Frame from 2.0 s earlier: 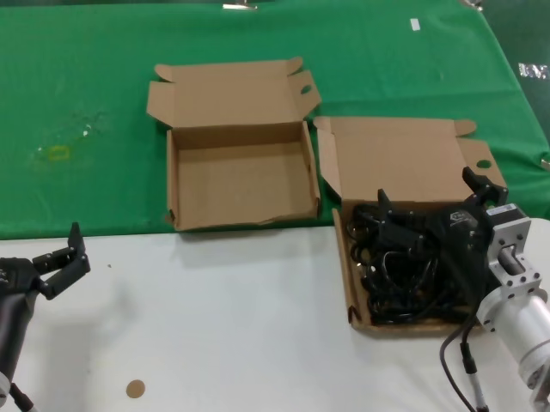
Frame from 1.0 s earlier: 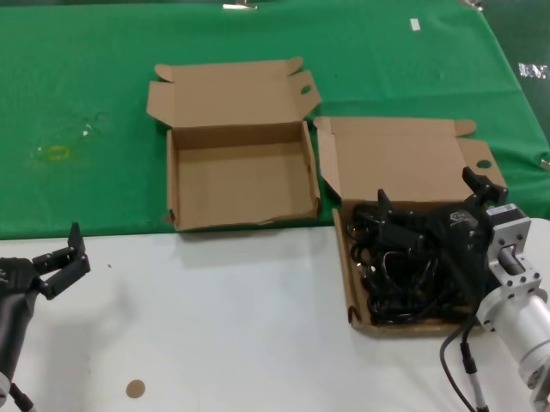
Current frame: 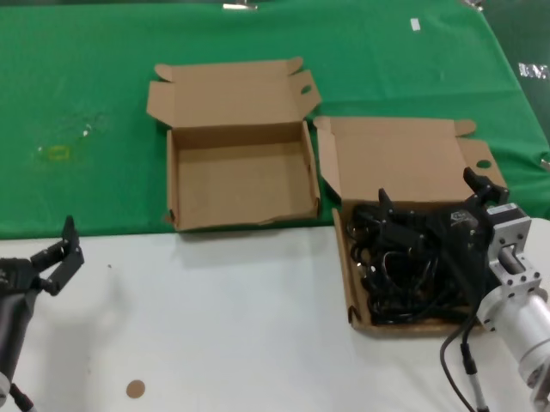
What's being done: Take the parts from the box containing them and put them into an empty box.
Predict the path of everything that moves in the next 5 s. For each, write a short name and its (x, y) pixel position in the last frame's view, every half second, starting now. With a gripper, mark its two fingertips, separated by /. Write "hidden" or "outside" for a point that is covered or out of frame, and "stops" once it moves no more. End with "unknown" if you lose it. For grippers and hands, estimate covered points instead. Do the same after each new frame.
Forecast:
bundled black power cord: (416, 264) (416, 264) (416, 264) (416, 264) (416, 264) (416, 264) (416, 264) (415, 259) (413, 242) (398, 210) (336, 164)
robot's left gripper: outside/(73, 221) (6, 219)/(58, 215) (20, 215)/(45, 213) (29, 213)/(37, 213) stops
robot's right gripper: (385, 195)/(467, 175) (381, 196)/(460, 166) (398, 201)/(457, 137) (431, 241)/(443, 151) (451, 278)/(429, 190) (453, 283)/(425, 201) (453, 280)/(427, 212) (439, 262)/(424, 221) (435, 246)/(428, 228) (421, 216)/(418, 207) (350, 174)/(348, 164)

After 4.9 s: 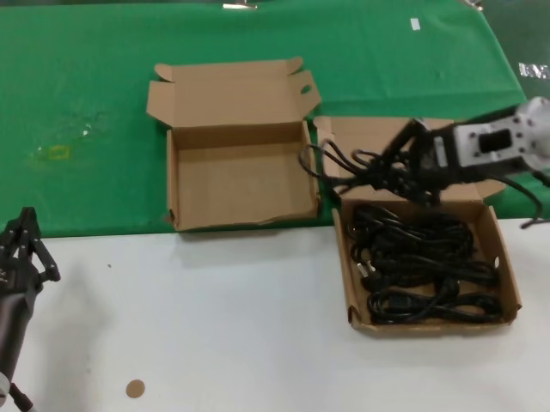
bundled black power cord: (354, 170) (263, 140) (234, 139) (228, 144) (228, 153) (228, 176) stops
robot's left gripper: (29, 213)/(37, 213) (29, 213)/(37, 213) (29, 213)/(37, 213) (29, 213)/(37, 213) (29, 213)/(37, 213) (29, 213)/(37, 213) (29, 213)/(37, 213) (26, 214)/(40, 213) (9, 218)/(55, 215) outside/(68, 219) outside/(77, 223)
robot's right gripper: (367, 182)/(365, 172) (281, 152)/(279, 142) (246, 150)/(244, 141) (243, 154)/(241, 145) (243, 155)/(241, 146) (245, 157)/(240, 139) (247, 156)/(237, 112) (238, 173)/(234, 104) (234, 183)/(256, 104) (254, 183)/(302, 115) (300, 184)/(367, 134)

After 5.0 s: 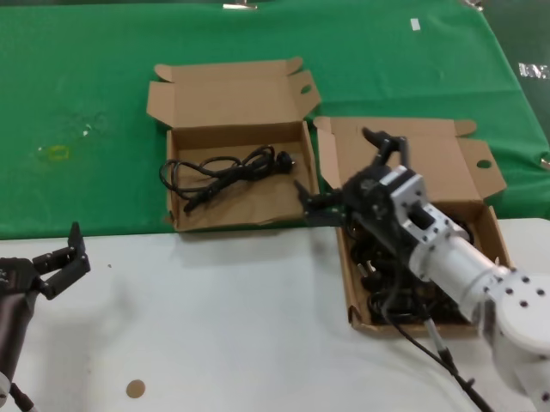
robot's right gripper: (300, 184)/(367, 134) (366, 191)/(445, 164) (384, 195)/(466, 173) stops

